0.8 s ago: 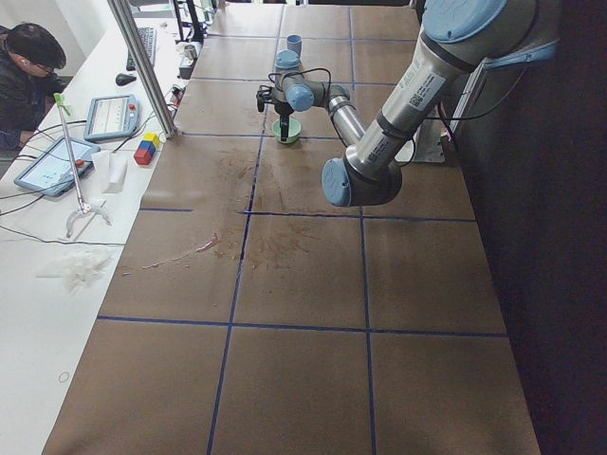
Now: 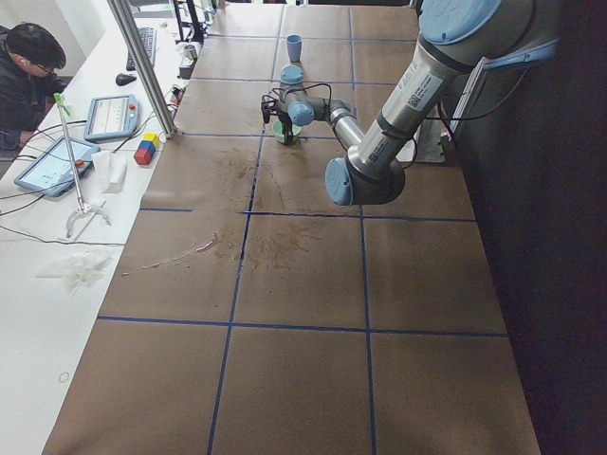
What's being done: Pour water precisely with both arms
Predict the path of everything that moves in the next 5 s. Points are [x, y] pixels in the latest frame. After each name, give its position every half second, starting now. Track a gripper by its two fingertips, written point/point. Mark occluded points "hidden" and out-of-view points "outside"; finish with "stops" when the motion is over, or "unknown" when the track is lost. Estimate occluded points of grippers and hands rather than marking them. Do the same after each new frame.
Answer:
light green bowl: [286, 131] [286, 131] [282, 135] [278, 142] [273, 149] hidden hidden hidden hidden hidden hidden
robot's left gripper: [288, 146]/[286, 134] [289, 142]/[289, 139] [289, 139]/[289, 138] [284, 136]/[284, 136] [279, 154]/[278, 153] [272, 195]/[272, 195] [276, 250]/[276, 250] [278, 273]/[278, 272] [278, 273]/[278, 271] [275, 277]/[278, 260] [264, 288]/[271, 260]

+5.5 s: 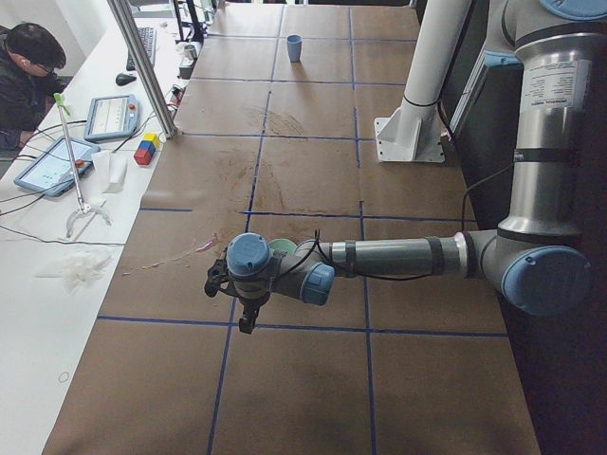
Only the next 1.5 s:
robot's left gripper: [252, 325]/[263, 294] [272, 341]/[279, 305] [277, 351]/[284, 315] [275, 351]/[283, 315]

